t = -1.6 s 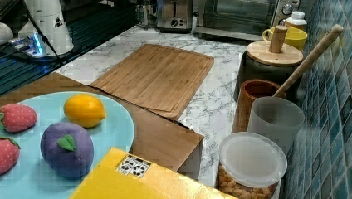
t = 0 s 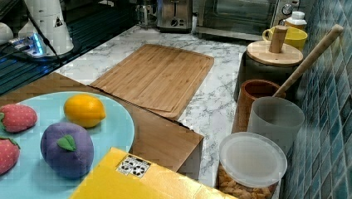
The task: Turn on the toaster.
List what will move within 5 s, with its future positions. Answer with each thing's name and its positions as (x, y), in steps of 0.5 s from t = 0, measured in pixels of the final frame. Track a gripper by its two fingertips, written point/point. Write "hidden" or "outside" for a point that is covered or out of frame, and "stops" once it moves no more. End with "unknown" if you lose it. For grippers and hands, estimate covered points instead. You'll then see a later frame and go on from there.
black toaster lever: (175, 1) (175, 1) (175, 1) (175, 1) (175, 1) (175, 1) (174, 5) (175, 6) (175, 11) stops
robot gripper: outside outside outside outside outside outside (173, 3)/(175, 3) (173, 4)/(176, 4) (174, 9)/(177, 9) stops

